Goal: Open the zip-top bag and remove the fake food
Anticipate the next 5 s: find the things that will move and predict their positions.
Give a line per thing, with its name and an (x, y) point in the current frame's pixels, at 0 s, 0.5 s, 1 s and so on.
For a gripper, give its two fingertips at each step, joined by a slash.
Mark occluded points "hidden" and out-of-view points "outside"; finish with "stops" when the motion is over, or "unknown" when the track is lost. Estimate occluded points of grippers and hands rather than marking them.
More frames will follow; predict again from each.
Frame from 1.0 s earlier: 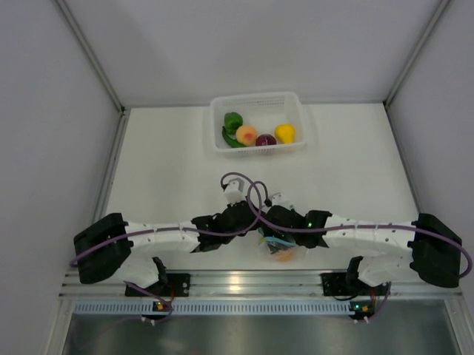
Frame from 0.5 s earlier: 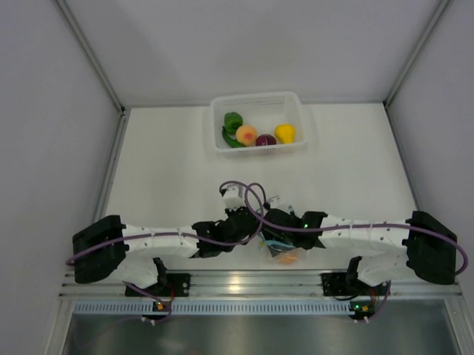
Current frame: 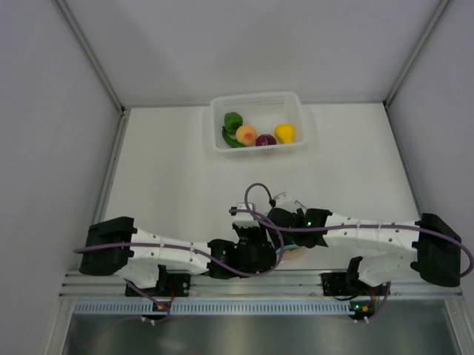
clear zip-top bag with blue seal: (286, 240) (287, 241) (287, 242) (286, 238) (273, 223) (246, 212) (233, 211) (234, 208) (219, 189) (179, 185) (155, 196)
fake peach: (292, 251) (293, 252) (293, 253) hidden (292, 193) (289, 145) (277, 124) (259, 120) (252, 116) stops
robot's left gripper: (264, 218)/(264, 218) (260, 218)/(260, 218) (268, 218)/(268, 218) (273, 217)/(273, 217) (263, 213)/(263, 213) (224, 207)/(224, 207) (215, 205)/(215, 205) (216, 203)/(216, 203) (209, 186)/(209, 186) (162, 163)/(162, 163) (165, 178)/(170, 178)
robot's right gripper: (279, 246)/(297, 237) (278, 253)/(298, 244) (280, 245)/(299, 238) (278, 227)/(297, 219) (277, 206)/(296, 197) (294, 124)/(317, 123) (265, 110)/(283, 107) (258, 101)/(282, 96) (284, 115)/(311, 111) (311, 160)/(340, 158) (331, 175)/(362, 173)

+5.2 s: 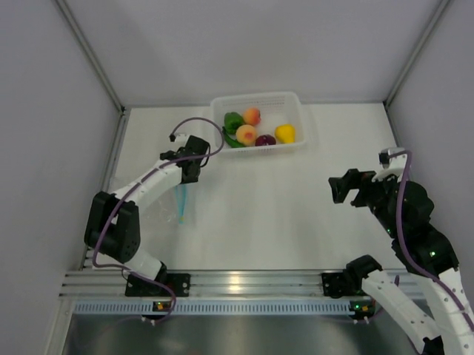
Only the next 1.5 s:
robot's left gripper: (165, 180)/(183, 179) (146, 170)/(174, 161) (126, 188)/(156, 185) (118, 199)/(149, 198)
robot's right gripper: (331, 177)/(361, 175) (336, 185)/(366, 183) (358, 188)/(392, 188) (362, 189)/(398, 190)

